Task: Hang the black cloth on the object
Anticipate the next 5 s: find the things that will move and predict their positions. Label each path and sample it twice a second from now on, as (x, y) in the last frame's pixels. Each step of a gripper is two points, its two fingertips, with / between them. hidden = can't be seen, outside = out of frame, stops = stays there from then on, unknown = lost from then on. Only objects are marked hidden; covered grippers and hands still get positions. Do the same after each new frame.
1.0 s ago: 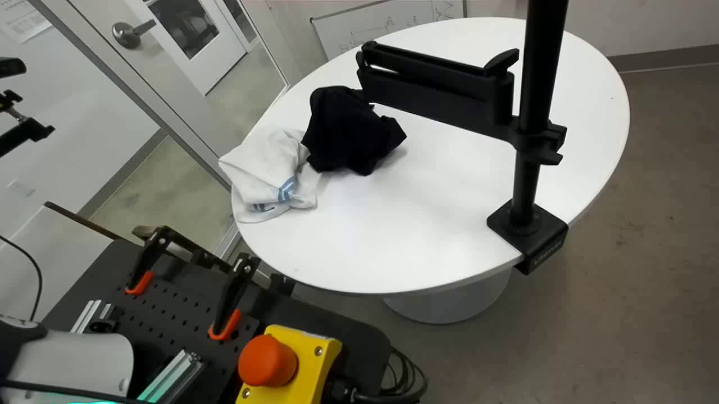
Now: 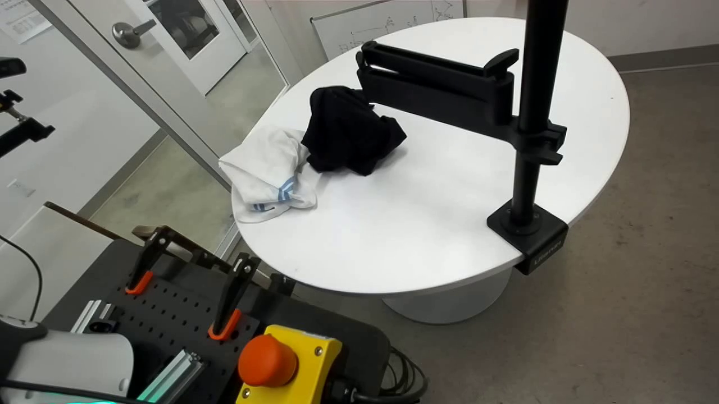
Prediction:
gripper: outside outside outside (239, 21)/(200, 45) (275, 69)/(242, 88) (314, 92)/(285, 113) (317, 106)/(292, 124) (318, 113)/(295, 130) (327, 115)/(306, 130) (331, 125)/(322, 131) (329, 130)/(327, 131)

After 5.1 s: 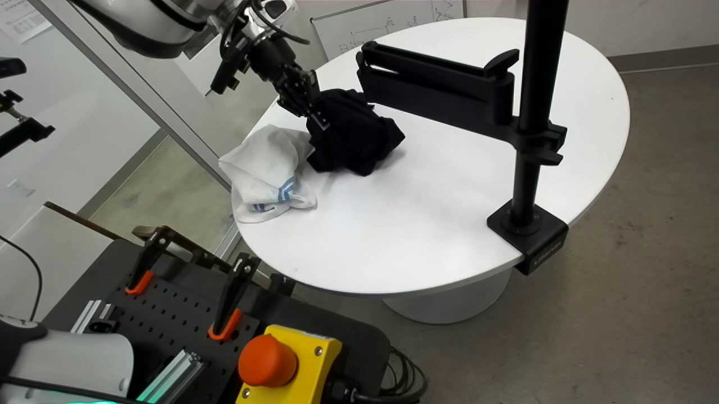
black cloth: (352, 132) (328, 116) (306, 102) (296, 100) (305, 95) (330, 95) (363, 95) (390, 94) (412, 89) (427, 91) (431, 105)
gripper: (327, 127)/(325, 128) (297, 81)/(296, 82) (249, 36)/(247, 36) outside outside outside outside outside outside outside outside

